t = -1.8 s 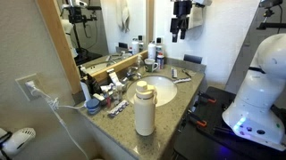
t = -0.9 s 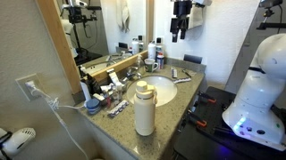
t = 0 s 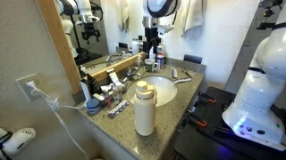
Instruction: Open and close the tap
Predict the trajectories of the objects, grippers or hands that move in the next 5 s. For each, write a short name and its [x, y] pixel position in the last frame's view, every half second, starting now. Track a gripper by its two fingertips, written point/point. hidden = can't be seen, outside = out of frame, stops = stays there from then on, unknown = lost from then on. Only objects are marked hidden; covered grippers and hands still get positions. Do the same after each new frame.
gripper: [154, 53]/[148, 58] [145, 60]/[138, 64] [143, 64]/[137, 69] [141, 67]/[135, 72] [139, 65]/[133, 69] [136, 69]/[134, 70] [135, 69]/[134, 70] [135, 68]/[133, 69] [131, 65]/[129, 66] stops

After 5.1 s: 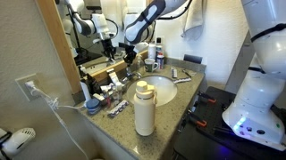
gripper: [131, 65]/[129, 66] [131, 65]/[129, 66] [131, 65]/[129, 67] [133, 66]/[131, 68] [134, 68]/[132, 69] stops

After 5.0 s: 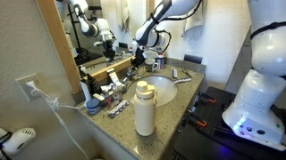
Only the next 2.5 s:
gripper: [136, 69]/[134, 69] [141, 74]/[138, 75] [160, 80]/[151, 82] [161, 67]/[151, 70] [158, 48]/[148, 51] unknown

